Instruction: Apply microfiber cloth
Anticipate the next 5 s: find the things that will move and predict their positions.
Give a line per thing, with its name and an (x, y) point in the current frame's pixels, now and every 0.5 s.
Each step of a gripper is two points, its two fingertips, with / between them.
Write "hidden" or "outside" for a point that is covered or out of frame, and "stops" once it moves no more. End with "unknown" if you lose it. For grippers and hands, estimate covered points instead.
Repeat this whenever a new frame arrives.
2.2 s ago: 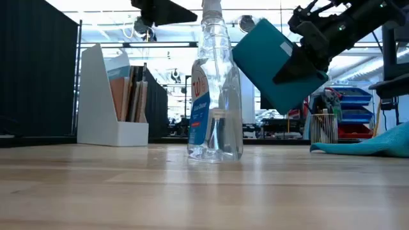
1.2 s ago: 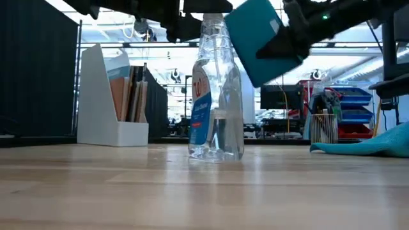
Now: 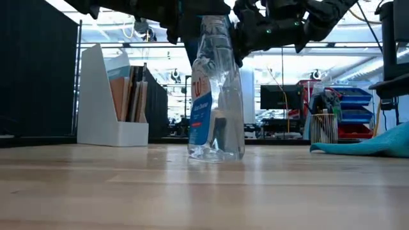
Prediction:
clear spray bottle: (217, 86) (206, 85) (202, 85) (200, 85) (195, 85) (190, 85) (185, 85) stops
teal tablet: (211, 34) (230, 63) (265, 78) (276, 79) (272, 76) (269, 73) (271, 69) (271, 43) (276, 7) (273, 10) (270, 12)
left gripper: (230, 10)/(211, 27) (217, 18)/(198, 31) (212, 19)/(191, 30) (212, 19)/(189, 30) (211, 25)/(187, 36) (197, 22)/(174, 28) (179, 10)/(157, 13) outside outside outside (257, 0)/(246, 0)
right gripper: (214, 40)/(217, 41) (226, 76)/(231, 75) (268, 91)/(272, 87) (283, 94)/(285, 90) (278, 91)/(281, 87) (275, 89)/(278, 85) (277, 85)/(281, 81) (278, 58)/(281, 55) (285, 22)/(287, 19) (305, 35)/(300, 22) (326, 48)/(314, 25)

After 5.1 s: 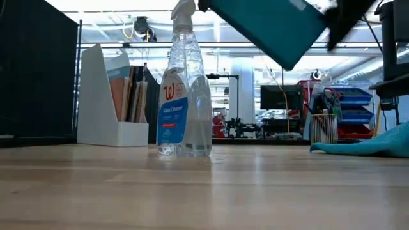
teal tablet: (270, 13) (274, 35) (279, 57) (299, 79) (336, 104) (349, 110) (353, 111) (354, 111) (353, 109) stops
turquoise microfiber cloth: (380, 143) (379, 145) (382, 149) (396, 138) (392, 106) (364, 83) (361, 118) (357, 129) (351, 107) (359, 107) (377, 122)
left gripper: (257, 0)/(246, 0) (270, 12)/(257, 17) (279, 33)/(267, 35) (297, 51)/(285, 54) (325, 75)/(311, 78) (332, 83)/(320, 86) (330, 84)/(319, 87) (329, 84)/(319, 87) (331, 82)/(320, 86) stops
right gripper: (330, 50)/(316, 26) (389, 118)/(400, 115) (404, 146)/(408, 143) (408, 144)/(408, 142) outside (353, 70)/(358, 65) (374, 99)/(380, 95) (371, 106)/(378, 97) (333, 81)/(339, 59) (346, 81)/(351, 61) (393, 99)/(397, 90)

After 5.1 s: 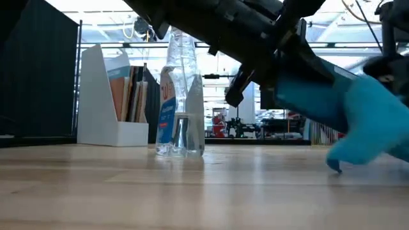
teal tablet: (355, 107) (354, 105) (353, 104) (353, 104) (344, 104) (294, 72) (136, 64) (52, 89) (16, 114) (16, 127) (16, 140)
turquoise microfiber cloth: (380, 125) (375, 96) (371, 67) (391, 86) (404, 76) (406, 74) (404, 87) (404, 92) (404, 94) (405, 98) (406, 103)
left gripper: (334, 80)/(322, 84) (336, 79)/(323, 83) (337, 78)/(324, 82) (338, 77)/(325, 81) (332, 76)/(319, 79) (290, 53)/(278, 53) (133, 31)/(125, 30) (44, 68)/(38, 71) (4, 102)/(0, 110) (2, 111)/(0, 120) (0, 120)/(0, 131)
right gripper: (403, 102)/(406, 96) (379, 73)/(379, 65) (356, 45)/(353, 33) (408, 77)/(408, 69) outside outside outside outside outside outside outside

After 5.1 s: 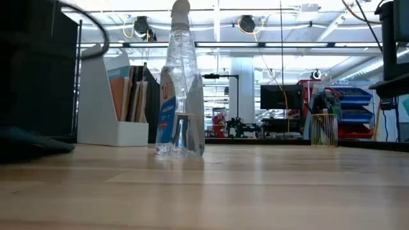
teal tablet: (16, 142) (16, 154) stops
turquoise microfiber cloth: (406, 103) (404, 106) (392, 108) (381, 109) (392, 130) (386, 134) (381, 138) stops
left gripper: (0, 121)/(0, 133) outside outside outside (131, 8)/(100, 5) (129, 29)/(96, 26) (127, 49)/(92, 47) (117, 41)/(85, 56) (102, 38)/(78, 70) (100, 45)/(74, 75) (100, 45)/(74, 75)
right gripper: outside outside outside (395, 81)/(392, 73) (399, 107)/(397, 103) (365, 83)/(371, 93) (331, 60)/(344, 82) (320, 44)/(337, 74) (326, 30)/(340, 64) (327, 43)/(340, 78) (323, 50)/(341, 81)

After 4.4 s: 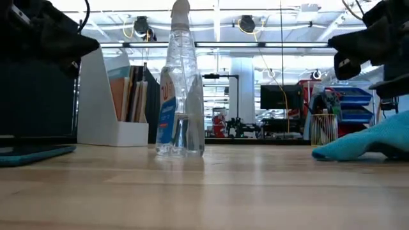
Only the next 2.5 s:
right gripper: (328, 42)/(340, 77) (324, 49)/(341, 80) (320, 55)/(342, 84) stops

